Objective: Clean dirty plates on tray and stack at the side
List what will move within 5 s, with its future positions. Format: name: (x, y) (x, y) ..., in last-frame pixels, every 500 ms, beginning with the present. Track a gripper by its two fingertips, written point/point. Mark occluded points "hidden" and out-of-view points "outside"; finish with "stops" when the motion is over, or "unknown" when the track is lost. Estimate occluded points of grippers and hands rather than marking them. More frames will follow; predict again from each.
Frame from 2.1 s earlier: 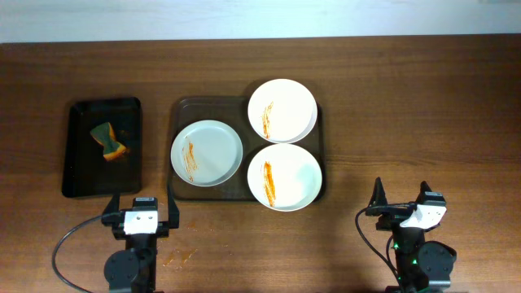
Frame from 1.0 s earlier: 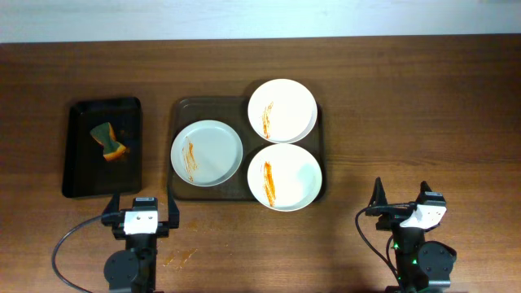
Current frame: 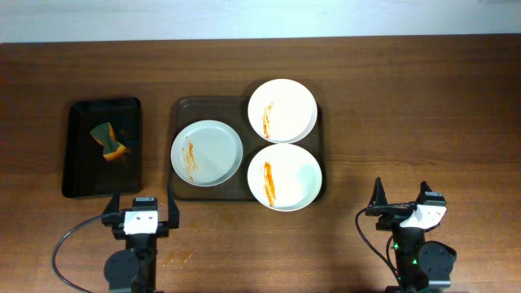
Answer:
green and orange sponge: (108, 141) hidden hidden hidden (108, 141) (109, 141) (110, 142) (144, 131) (190, 146) (202, 160) (194, 159)
left gripper: (117, 189)/(169, 187) (122, 151)/(171, 152) (128, 113)/(172, 116) (115, 112)/(153, 112) (98, 120)/(129, 115) (97, 131)/(122, 126) (102, 141)/(117, 137) (139, 131)/(148, 129) (185, 144)/(194, 146) (197, 158)/(205, 162) (189, 157)/(198, 160)
right gripper: (379, 178)/(424, 181) (367, 152)/(410, 150) (355, 126)/(395, 119) (302, 130)/(334, 125) (238, 142)/(261, 139) (230, 151)/(246, 150) (232, 151)/(242, 150) (235, 145)/(243, 145) stops

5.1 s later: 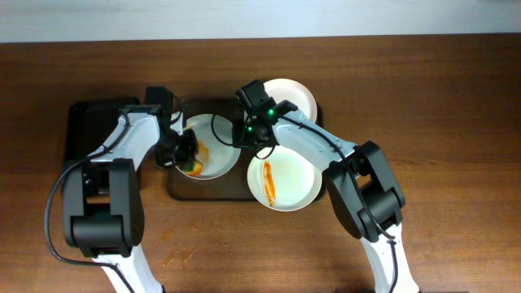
green and orange sponge: (193, 159) (182, 152) (175, 139) (168, 125) (157, 115) (134, 115) (135, 114) (148, 108) (178, 89) (179, 92) (185, 117)
pale blue plate: (206, 146) (205, 150) (206, 146) (206, 142) (207, 129) (210, 96) (258, 121) (393, 149) stops
pale green plate: (284, 177) (284, 177) (284, 177) (283, 177) (282, 177) (282, 177) (282, 177) (282, 177) (271, 174) (225, 160) (216, 156)
left gripper: (188, 156)/(196, 160) (178, 151)/(187, 151) (171, 139)/(180, 138) (164, 126)/(172, 124) (152, 116)/(160, 113) (129, 116)/(138, 112) (131, 115)/(139, 112) (144, 109)/(152, 106) (174, 89)/(183, 88) (175, 92)/(184, 91) (181, 116)/(190, 116)
right gripper: (235, 143)/(243, 143) (234, 145)/(242, 145) (234, 142)/(242, 142) (233, 140)/(242, 139) (231, 133)/(240, 132) (226, 116)/(234, 112) (278, 124)/(285, 122) (397, 160)/(404, 163) (301, 168)/(312, 170) (257, 158)/(265, 159) (246, 155)/(254, 156)

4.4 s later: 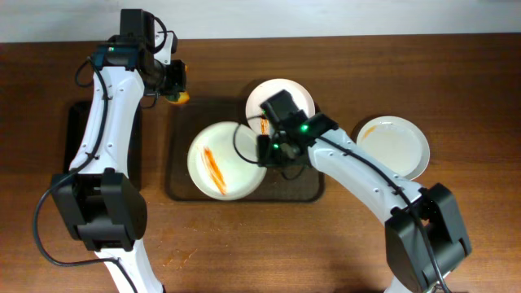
green and orange sponge: (178, 87) (184, 112) (189, 137) (195, 147) (201, 148) (195, 145) (196, 141) (209, 154) (190, 132) (187, 158) (201, 138)
pale green plate: (227, 161) (218, 157) (208, 153) (204, 151) (204, 151) (204, 152) (204, 152) (204, 152) (204, 144) (205, 150) (204, 149)
left gripper: (174, 87)/(183, 86) (180, 111)/(189, 111) (185, 136)/(194, 136) (191, 146)/(200, 146) (197, 146)/(206, 147) (190, 144)/(199, 143) (191, 141)/(200, 139) (204, 151)/(213, 153) (186, 130)/(195, 130) (183, 155)/(192, 157) (197, 136)/(206, 137)
right gripper: (260, 159)/(268, 160) (248, 156)/(256, 156) (237, 153)/(244, 153) (232, 152)/(239, 152) stops

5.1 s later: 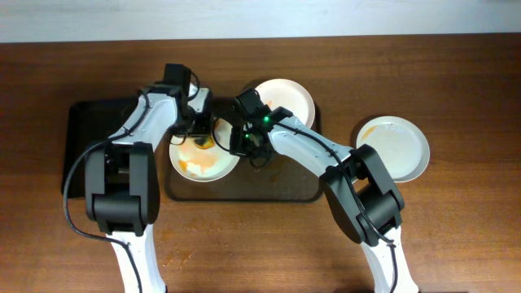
green and orange sponge: (204, 133) (192, 122) (180, 110) (180, 109) (181, 106) (191, 102) (199, 99) (199, 100) (205, 109) (220, 128) (227, 123)
pale green plate: (204, 149) (225, 140) (246, 130) (277, 145) (392, 147) stops
pale pink plate: (280, 111) (280, 111) (280, 111) (280, 111) (280, 111) (274, 119) (257, 138) (238, 141) (230, 130) stops
left gripper: (200, 132)/(209, 133) (188, 120)/(197, 120) (176, 109)/(185, 107) (176, 109)/(185, 107) (177, 105)/(186, 103) (187, 101)/(196, 101) (195, 98)/(204, 98) (195, 99)/(204, 99) (200, 107)/(209, 108) (215, 126)/(224, 128) (222, 122)/(230, 125)
right gripper: (233, 150)/(240, 151) (247, 147)/(255, 146) (261, 145)/(270, 142) (287, 141)/(295, 139) (414, 151)/(421, 156) (313, 120)/(327, 125) (283, 138)/(291, 140) (264, 136)/(271, 137) (255, 132)/(262, 134) stops

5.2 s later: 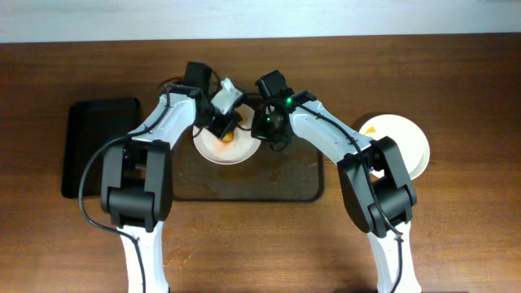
green and orange sponge: (230, 129) (211, 149) (207, 147) (218, 134) (190, 109) (179, 95) (178, 93) (176, 94) (155, 105) (119, 139) (123, 142)
pale pink plate: (227, 133) (223, 134) (222, 135) (222, 136) (221, 137) (223, 143) (263, 111) (298, 104) (392, 138) (394, 148) (394, 148)
left gripper: (225, 126)/(234, 130) (206, 146)/(214, 150) (202, 145)/(211, 147) (214, 132)/(223, 134) (185, 107)/(194, 107) (174, 94)/(183, 94) (173, 93)/(182, 93) (171, 93)/(180, 93) (150, 104)/(159, 103) (109, 127)/(122, 125) (95, 91)/(125, 86)
right gripper: (253, 133)/(260, 135) (251, 133)/(258, 135) (250, 134)/(257, 136) (250, 134)/(257, 136) (251, 134)/(258, 136) (250, 141)/(258, 142) (280, 127)/(289, 125) (312, 122)/(322, 120) (410, 129)/(422, 135) (388, 119)/(417, 127) (384, 116)/(414, 124)

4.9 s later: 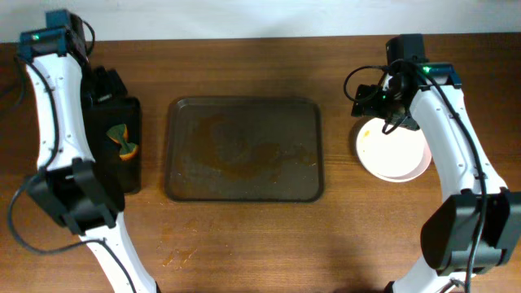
left gripper: (94, 94)/(124, 89) (98, 81)/(130, 76) (98, 81)/(130, 76) (98, 81)/(130, 76) (98, 81)/(130, 76) (97, 81)/(129, 76) (80, 96)/(119, 83) (109, 181)/(162, 174) (113, 187)/(164, 183) stops
right gripper: (376, 117)/(406, 126) (415, 110)/(446, 114) (404, 140)/(447, 143) (392, 165)/(442, 168) (370, 180)/(417, 179) stops

